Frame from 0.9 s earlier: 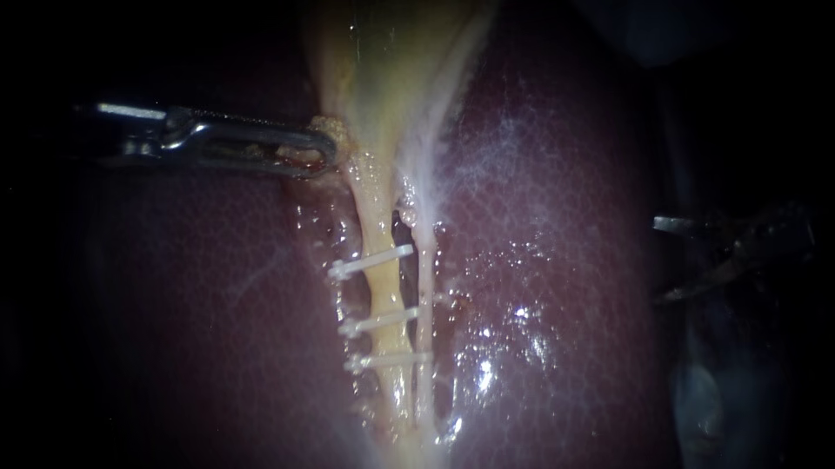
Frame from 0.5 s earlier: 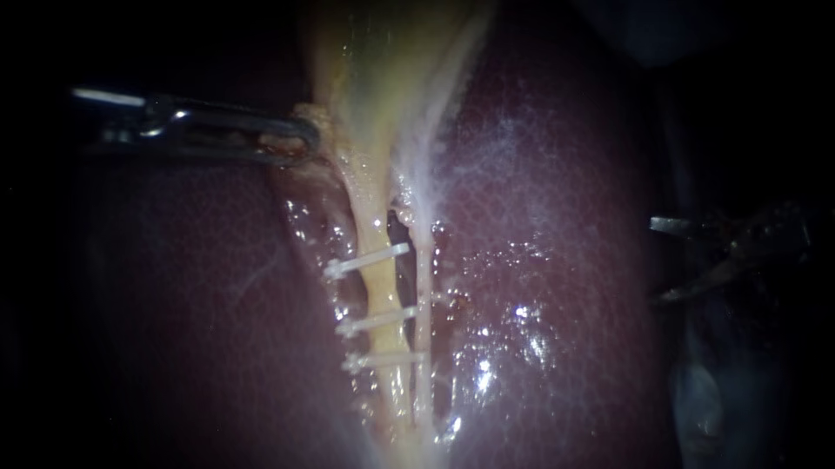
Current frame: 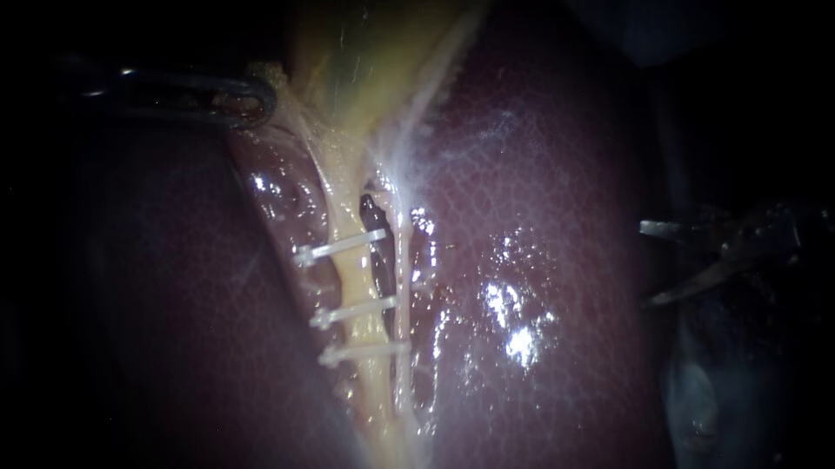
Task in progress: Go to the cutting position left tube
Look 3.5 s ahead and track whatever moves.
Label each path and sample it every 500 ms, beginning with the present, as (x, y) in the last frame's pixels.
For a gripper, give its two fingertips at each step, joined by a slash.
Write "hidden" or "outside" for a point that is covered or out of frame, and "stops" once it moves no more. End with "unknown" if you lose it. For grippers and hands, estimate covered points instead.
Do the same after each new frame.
right gripper: (639, 227)/(643, 304) (557, 240)/(560, 320) (467, 243)/(477, 315) (414, 249)/(422, 310) (391, 255)/(393, 306) (377, 261)/(368, 306) (357, 270)/(334, 315) (342, 278)/(308, 327)

